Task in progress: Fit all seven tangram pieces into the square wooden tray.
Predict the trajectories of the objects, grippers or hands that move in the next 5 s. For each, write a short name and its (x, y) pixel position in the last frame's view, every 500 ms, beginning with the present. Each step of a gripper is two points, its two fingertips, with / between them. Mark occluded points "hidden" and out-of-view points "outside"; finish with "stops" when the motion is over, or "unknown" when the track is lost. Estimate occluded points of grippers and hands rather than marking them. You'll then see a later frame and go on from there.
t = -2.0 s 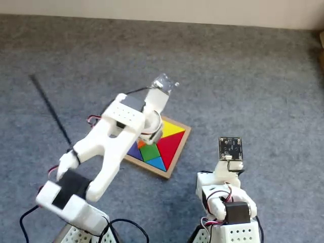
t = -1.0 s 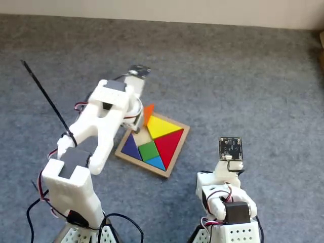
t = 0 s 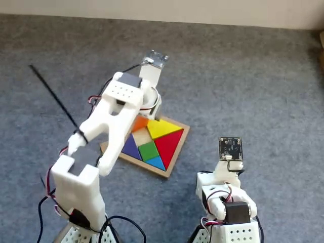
orange parallelogram piece: (143, 118) (142, 118) (134, 113) (127, 112) (122, 112) (120, 112) (122, 112) (126, 115) (132, 121) (138, 128) (139, 129)
left gripper: (141, 116)/(157, 121) (139, 116)/(151, 122) (127, 107)/(137, 111) (123, 106)/(133, 111) (117, 110)/(130, 117) (115, 113)/(129, 121) (118, 114)/(130, 121) (122, 117)/(134, 124) (127, 122)/(141, 129) (133, 126)/(147, 133) (122, 120)/(137, 127)

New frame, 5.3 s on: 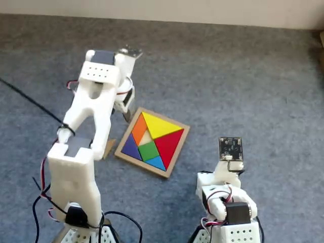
small tan triangle piece: (107, 148) (107, 148) (107, 148) (106, 149) (105, 141) hidden (127, 142) (135, 138) (144, 135) (146, 132) (146, 131)
left gripper: (113, 115)/(128, 122) (96, 125)/(111, 134) (98, 147)/(112, 154) (100, 147)/(113, 154) (100, 140)/(110, 147) (100, 132)/(105, 140) (125, 136)/(127, 145) (133, 133)/(136, 143) (142, 130)/(145, 142) (140, 127)/(148, 137) (135, 124)/(149, 131)

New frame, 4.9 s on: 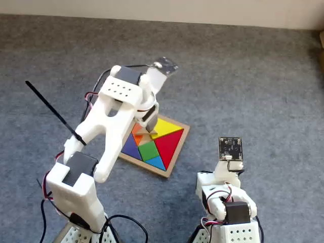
small tan triangle piece: (146, 131) (146, 131) (146, 131) (146, 131) (146, 131) (146, 131) (146, 131) (142, 132) (137, 131) (132, 124) (128, 117)
left gripper: (137, 124)/(149, 132) (129, 123)/(147, 125) (124, 127)/(148, 120) (126, 133)/(159, 118) (131, 136)/(160, 126) (132, 137)/(160, 128) (131, 137)/(160, 130) (132, 138)/(151, 134) (131, 138)/(142, 134) (122, 129)/(131, 125) (113, 118)/(120, 115)

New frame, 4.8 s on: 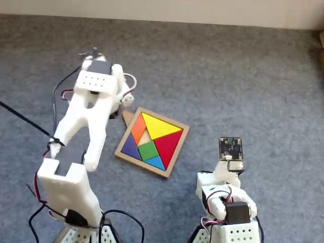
small tan triangle piece: (128, 117) (128, 117) (128, 117) (128, 118) (129, 119) (129, 119) (128, 119) (129, 120) (135, 127) (144, 140) (145, 140)
left gripper: (112, 118)/(119, 115) (114, 116)/(134, 108) (114, 121)/(141, 110) (115, 124)/(140, 113) (115, 126)/(140, 114) (117, 127)/(139, 116) (122, 123)/(137, 117) (123, 124)/(137, 120) (130, 129)/(144, 130) (139, 139)/(152, 146) (139, 137)/(152, 146)

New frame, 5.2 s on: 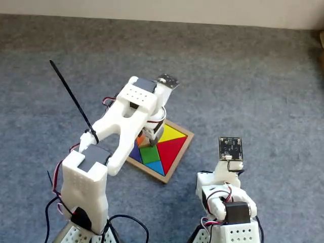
left gripper: (139, 137)/(152, 146) (137, 132)/(145, 138) (142, 135)/(148, 141) (142, 136)/(149, 140) (137, 139)/(144, 143) (119, 146)/(126, 149) (103, 153)/(110, 155) (99, 161)/(106, 163) (98, 164)/(105, 166) (97, 167)/(105, 169) (97, 171)/(104, 173)

